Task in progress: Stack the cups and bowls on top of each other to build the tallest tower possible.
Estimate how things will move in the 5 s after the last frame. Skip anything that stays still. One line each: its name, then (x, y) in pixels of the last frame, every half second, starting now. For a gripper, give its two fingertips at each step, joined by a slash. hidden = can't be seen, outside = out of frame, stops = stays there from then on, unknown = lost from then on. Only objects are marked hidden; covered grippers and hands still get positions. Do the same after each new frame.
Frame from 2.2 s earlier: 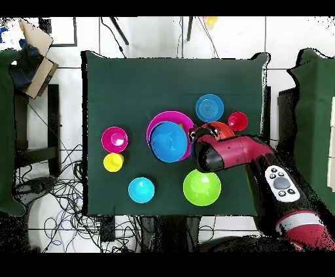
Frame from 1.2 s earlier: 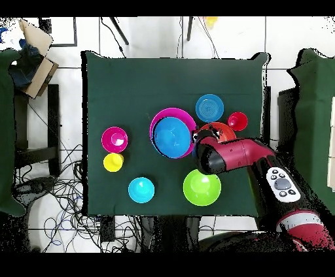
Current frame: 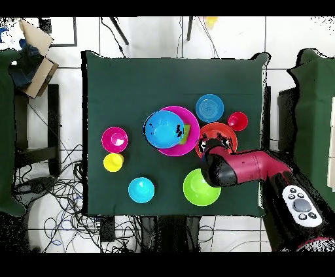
large blue bowl: (164, 129) (162, 130) (158, 131) stops
gripper: (206, 134)/(216, 133) (200, 131)/(210, 130) (195, 128)/(205, 126) (196, 129)/(205, 127) (198, 129)/(207, 128) (203, 135)/(213, 134) (214, 139)/(224, 139) (218, 143)/(228, 144) (210, 140)/(220, 141) (208, 137)/(218, 138) (211, 131)/(221, 132)

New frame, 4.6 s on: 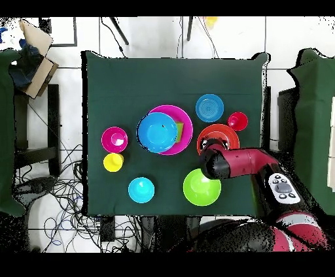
large magenta bowl: (168, 130) (168, 130) (168, 130) (167, 130) (167, 135) (162, 139) (160, 138) stops
large blue bowl: (157, 132) (157, 133) (157, 133) (157, 134) (163, 145) (158, 148) (152, 146) (152, 146) (151, 145) (152, 147) (150, 144)
green cup: (173, 132) (173, 132) (173, 132) (172, 132) (170, 134) (167, 136) stops
orange bowl: (218, 145) (218, 145) (218, 145) (219, 145) (220, 142) (223, 138) (226, 135) (229, 137) (231, 144) (228, 149) (215, 147)
red cup: (238, 121) (238, 121) (238, 121) (238, 121) (239, 118) (243, 107) (245, 100) (247, 102) stops
gripper: (209, 136)/(218, 137) (211, 131)/(221, 132) (202, 129)/(212, 130) (195, 133)/(204, 133) (196, 133)/(205, 133) (205, 132)/(207, 132) (206, 131)/(208, 131) (212, 129)/(212, 129) (213, 139)/(213, 139) (211, 142)/(211, 142) (199, 141)/(199, 141)

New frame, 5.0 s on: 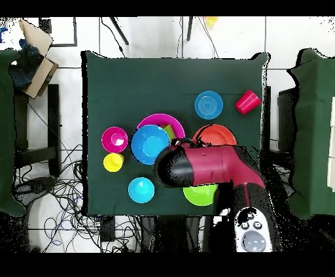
orange bowl: (214, 147) (195, 144) (182, 137) (179, 134) (183, 137) (184, 148) (181, 158) (174, 164) (173, 167) stops
gripper: (190, 141)/(190, 141) (169, 139)/(169, 139) (157, 131)/(157, 131) (162, 131)/(162, 131) (166, 134)/(166, 134) (166, 149)/(166, 149) (160, 156)/(160, 156) (155, 159)/(155, 159) (156, 161)/(156, 161) (155, 160)/(155, 160) (151, 158)/(151, 158)

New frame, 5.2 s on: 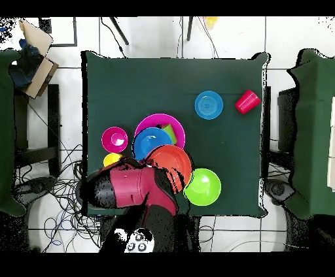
orange bowl: (169, 168) (167, 161) (167, 152) (165, 150) stops
gripper: (149, 159)/(149, 159) (148, 150)/(148, 150) (150, 142)/(150, 142) (148, 142)/(148, 142) (142, 140)/(154, 144) (142, 140)/(154, 144) (142, 140)/(153, 143) (146, 130)/(158, 134) (164, 127)/(175, 131) (186, 137)/(196, 142) (192, 137)/(202, 141)

